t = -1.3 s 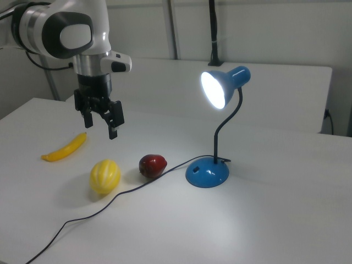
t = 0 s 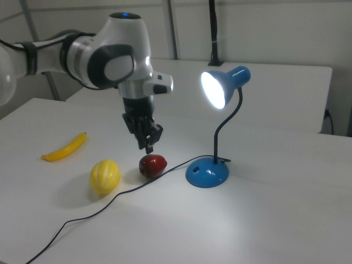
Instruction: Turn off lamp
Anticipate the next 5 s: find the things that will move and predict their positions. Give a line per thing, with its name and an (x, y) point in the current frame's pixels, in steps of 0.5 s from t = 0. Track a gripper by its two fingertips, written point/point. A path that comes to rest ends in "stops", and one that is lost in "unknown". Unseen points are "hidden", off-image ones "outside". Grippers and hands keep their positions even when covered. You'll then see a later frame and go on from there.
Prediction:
robot gripper: (142, 148)/(150, 153) (159, 152)/(165, 156) (176, 157)/(180, 159) (192, 161)/(194, 162) (196, 164)/(199, 165) (196, 166)/(198, 167) (194, 168)/(197, 169) (193, 170)/(195, 171) stops

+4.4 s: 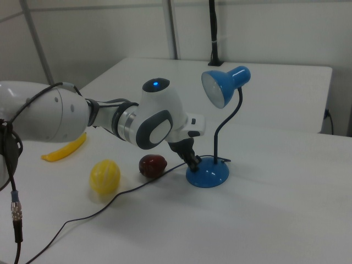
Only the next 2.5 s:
robot gripper: (192, 170)/(194, 171) (191, 171)/(193, 172) (187, 176)/(190, 177) (163, 170)/(171, 173) (126, 154)/(142, 160) (89, 139)/(114, 148)

